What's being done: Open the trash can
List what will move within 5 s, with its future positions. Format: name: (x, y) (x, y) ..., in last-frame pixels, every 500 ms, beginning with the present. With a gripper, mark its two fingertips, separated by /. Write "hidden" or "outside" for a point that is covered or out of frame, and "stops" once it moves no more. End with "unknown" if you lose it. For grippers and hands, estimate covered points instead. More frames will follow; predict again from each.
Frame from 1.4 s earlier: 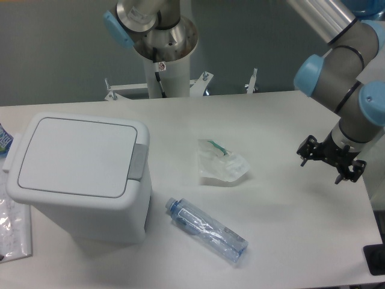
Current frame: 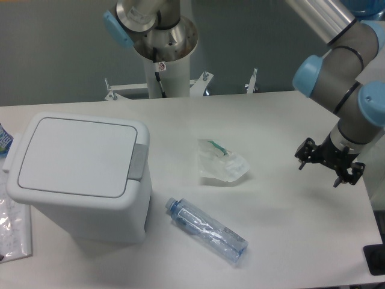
white trash can lid: (78, 157) (78, 157) (78, 157) (78, 157) (78, 157) (78, 157) (78, 157) (54, 145) (24, 130) stops
gripper: (335, 183)/(303, 167) (334, 196)/(299, 185) (320, 208)/(282, 199) (300, 208)/(258, 198) (252, 204)/(206, 189) (224, 189)/(179, 175) (197, 177)/(153, 162) (187, 182)/(145, 167) (184, 187)/(142, 172) (200, 182)/(154, 168) (250, 185)/(204, 173)

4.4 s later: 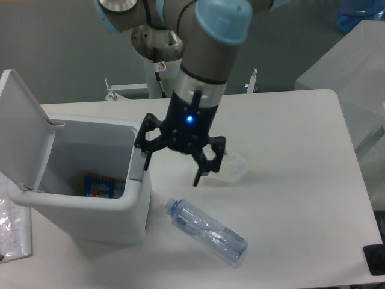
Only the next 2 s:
gripper: (192, 184)/(147, 169) (238, 184)/(190, 171) (301, 191)/(259, 180) (328, 191)/(290, 176) (322, 185)/(288, 168)

